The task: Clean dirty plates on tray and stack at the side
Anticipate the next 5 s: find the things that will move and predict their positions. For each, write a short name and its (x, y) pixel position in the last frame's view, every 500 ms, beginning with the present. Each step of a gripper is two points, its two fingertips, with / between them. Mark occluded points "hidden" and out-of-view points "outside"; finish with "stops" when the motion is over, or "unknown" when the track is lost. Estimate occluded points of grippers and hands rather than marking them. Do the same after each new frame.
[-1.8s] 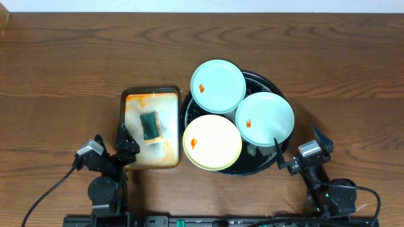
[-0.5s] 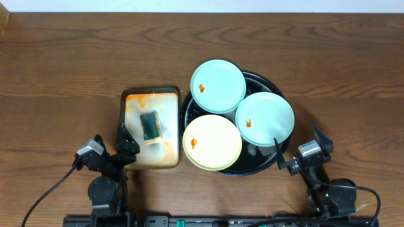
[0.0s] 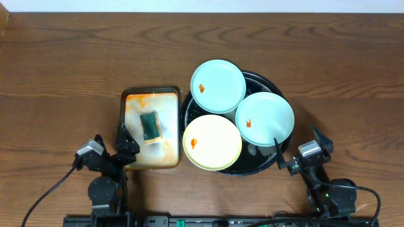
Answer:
robot's left gripper: (100, 136)/(121, 125) (100, 136)/(121, 125) (100, 136)/(121, 125) (100, 136)/(121, 125) (100, 136)/(121, 125) (100, 136)/(121, 125) (100, 136)/(121, 125) (102, 135)/(123, 124) (108, 126)/(131, 118) (120, 118)/(144, 106) (125, 136)/(149, 123)
robot's right gripper: (275, 138)/(309, 125) (275, 138)/(309, 125) (275, 138)/(309, 125) (275, 138)/(309, 125) (275, 138)/(309, 125) (275, 138)/(309, 125) (275, 138)/(309, 125) (274, 138)/(307, 124) (282, 127)/(317, 114) (265, 99)/(294, 88) (258, 106)/(284, 101)

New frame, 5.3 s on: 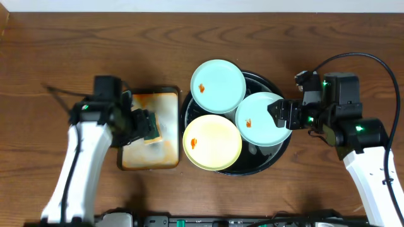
green and yellow sponge: (151, 127) (151, 127) (150, 127) (150, 128) (150, 128) (150, 124) (156, 118) (172, 111) (230, 96) (252, 112) (257, 114)
robot's left gripper: (134, 136)/(154, 128) (147, 131)/(154, 129) (150, 129)/(151, 129) (140, 124)/(155, 119) (148, 131)/(151, 130) (148, 126)/(149, 126) (148, 119)/(150, 119) (176, 105)/(177, 105) (232, 98)/(234, 98) (252, 111)/(253, 111) (256, 112)/(258, 112)
robot's right gripper: (269, 107)/(292, 107) (269, 107)/(291, 108) (269, 107)/(291, 108) (269, 107)/(291, 108) (269, 107)/(291, 108) (271, 106)/(293, 107) (270, 106)/(287, 108) (277, 111)/(291, 114) (280, 117)/(292, 120) (283, 117)/(295, 119) (292, 114)/(301, 116)

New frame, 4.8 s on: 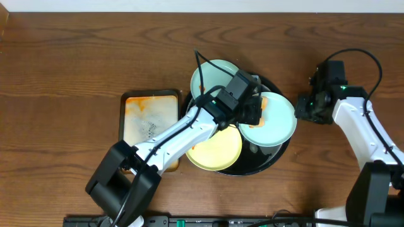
green and yellow sponge: (257, 112) (257, 117) (259, 124) (260, 122) (261, 119) (253, 115) (242, 113) (231, 101) (233, 86) (261, 115) (260, 113)
mint green plate: (268, 119) (268, 119) (264, 116) (264, 117) (263, 118) (263, 118) (260, 120) (265, 118) (272, 114) (270, 115) (267, 108)
robot's left gripper: (257, 112)/(259, 112) (255, 117)/(257, 117) (259, 125)/(260, 125) (244, 115)/(245, 115) (256, 115)/(258, 115) (250, 112)/(251, 112) (236, 113)/(238, 114) (229, 105)/(230, 105) (232, 82)/(233, 82) (261, 113)/(262, 113) (259, 111)/(260, 111)
robot's right gripper: (297, 112)/(307, 114) (290, 118)/(294, 119) (291, 119)/(291, 119) (291, 122)/(291, 122) (291, 122)/(291, 122) (291, 122)/(291, 122) (288, 123)/(288, 123) (290, 124)/(290, 124) (301, 115)/(301, 115) stops

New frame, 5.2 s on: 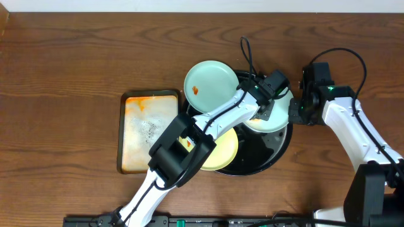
green and yellow sponge: (259, 112) (262, 113) (264, 113) (254, 113) (255, 117) (254, 118) (253, 115) (242, 102) (210, 83) (235, 98) (257, 113)
mint green plate: (266, 106) (266, 106) (266, 106) (267, 108) (270, 114) (269, 115) (266, 113) (266, 111) (276, 106) (270, 118) (270, 120)
robot's left gripper: (253, 107)/(255, 108) (251, 110)/(252, 111) (251, 112)/(252, 113) (251, 114)/(252, 114) (252, 117)/(254, 117) (244, 116)/(245, 116) (239, 113)/(241, 113) (227, 96)/(230, 96) (201, 74)/(204, 74) (235, 94)/(237, 94) (257, 112)/(259, 112)
robot's right gripper: (300, 117)/(300, 117) (292, 100)/(303, 101) (295, 108)/(304, 109) (298, 99)/(305, 101) (291, 102)/(291, 102) (293, 106)/(293, 106) (291, 108)/(291, 108) (291, 108)/(291, 108) (304, 104)/(304, 104) (298, 113)/(298, 113) (298, 115)/(298, 115)

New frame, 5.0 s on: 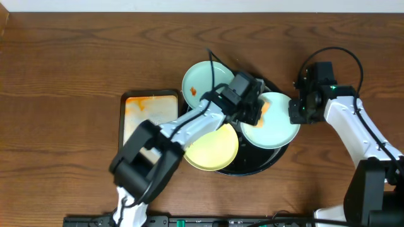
green and yellow sponge: (258, 113) (252, 112) (246, 112) (239, 101) (251, 87) (251, 102) (252, 117) (241, 116) (203, 99) (149, 107) (144, 122)
mint green plate: (270, 120) (269, 121) (264, 120) (268, 123) (268, 123) (267, 123) (267, 122) (268, 123) (269, 122) (272, 115) (267, 109)
robot's left gripper: (257, 113)/(259, 114) (247, 113)/(248, 113) (240, 110)/(242, 110) (231, 93)/(233, 94) (250, 91)/(251, 91) (251, 108)/(253, 109) (247, 109)/(249, 109) (233, 102)/(235, 103) (191, 93)/(193, 93) (148, 109)/(150, 109) (135, 119)/(139, 118)
robot's right gripper: (298, 116)/(298, 116) (296, 117)/(296, 117) (293, 117)/(293, 117) (296, 118)/(296, 118) (296, 118)/(296, 118) (296, 117)/(296, 117) (296, 117)/(296, 117) (296, 118)/(296, 118) (296, 118)/(296, 118) (297, 102)/(297, 102) (288, 97)/(288, 97)

